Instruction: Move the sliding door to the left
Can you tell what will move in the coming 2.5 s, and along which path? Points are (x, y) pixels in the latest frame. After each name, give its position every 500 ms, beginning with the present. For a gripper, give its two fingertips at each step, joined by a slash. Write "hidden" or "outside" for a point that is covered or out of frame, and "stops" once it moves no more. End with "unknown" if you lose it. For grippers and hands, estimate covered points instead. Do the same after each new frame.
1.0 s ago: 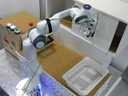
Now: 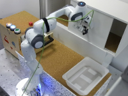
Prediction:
gripper: (87, 28)/(83, 26) (88, 28)/(81, 25) (85, 29)/(79, 26) (86, 28)/(80, 25) (86, 28)/(80, 25) (87, 28)/(81, 24)

